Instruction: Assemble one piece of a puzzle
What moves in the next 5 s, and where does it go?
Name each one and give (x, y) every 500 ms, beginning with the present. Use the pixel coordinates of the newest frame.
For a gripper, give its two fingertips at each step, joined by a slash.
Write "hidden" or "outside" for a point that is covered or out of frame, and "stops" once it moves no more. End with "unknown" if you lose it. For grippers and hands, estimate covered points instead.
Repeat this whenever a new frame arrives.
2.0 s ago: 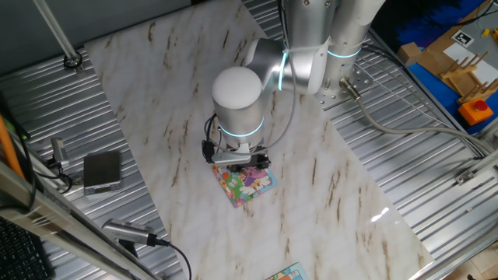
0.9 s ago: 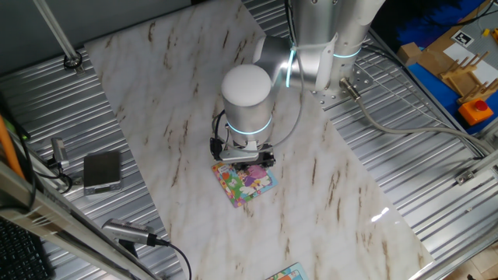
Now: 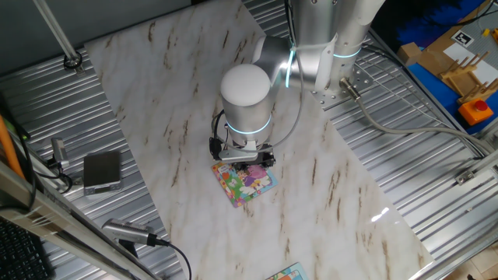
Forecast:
gripper: (265, 169)/(246, 172) (266, 170)/(246, 172) (266, 171)/(247, 173) (266, 169)/(246, 172) (265, 166)/(246, 168) (268, 164)/(249, 166) (268, 165)/(249, 167) (264, 164)/(245, 166) (256, 162)/(238, 165) stops

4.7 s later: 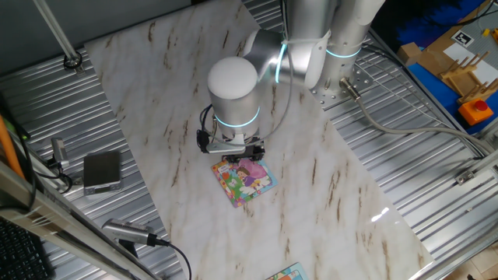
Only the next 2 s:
gripper: (253, 163)/(240, 164) (255, 162)/(236, 163) (229, 144)/(216, 145) (217, 138)/(204, 139) (223, 139)/(205, 141)

